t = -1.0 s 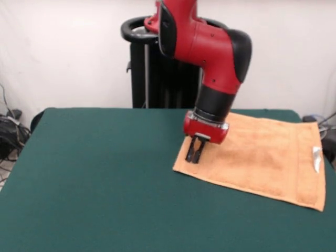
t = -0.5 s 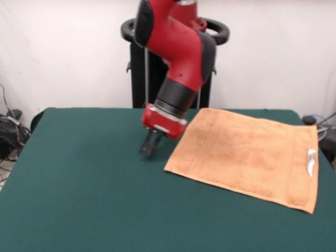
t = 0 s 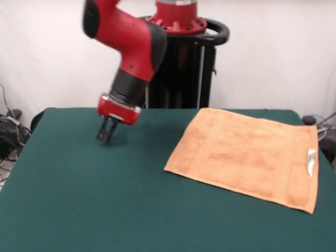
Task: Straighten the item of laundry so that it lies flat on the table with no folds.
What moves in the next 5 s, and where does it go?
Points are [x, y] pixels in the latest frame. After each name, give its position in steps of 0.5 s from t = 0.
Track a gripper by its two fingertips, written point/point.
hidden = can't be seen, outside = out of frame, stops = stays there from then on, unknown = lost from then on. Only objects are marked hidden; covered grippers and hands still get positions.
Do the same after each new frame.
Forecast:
orange towel: [250, 156] [250, 156] [250, 156] [250, 156] [250, 156] [250, 156] [250, 157] [248, 159] [234, 163] [178, 176] [134, 179]
gripper: [103, 140]/[103, 140] [93, 108]/[93, 108] [114, 118]/[114, 118] [131, 123]/[131, 123] [166, 133]/[166, 133] [228, 150]/[228, 150] [227, 157]/[227, 157] [225, 157]/[225, 157] [217, 160]/[217, 160] [149, 173]/[149, 173] [108, 173]/[108, 173]

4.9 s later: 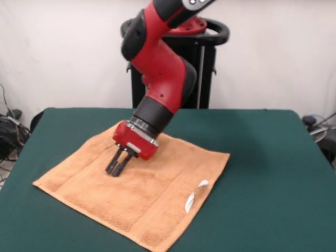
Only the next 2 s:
orange towel: [135, 180] [129, 177] [125, 175] stops
gripper: [113, 174]/[113, 174] [95, 151]/[95, 151] [121, 114]/[121, 114] [149, 131]/[149, 131] [165, 116]/[165, 116]

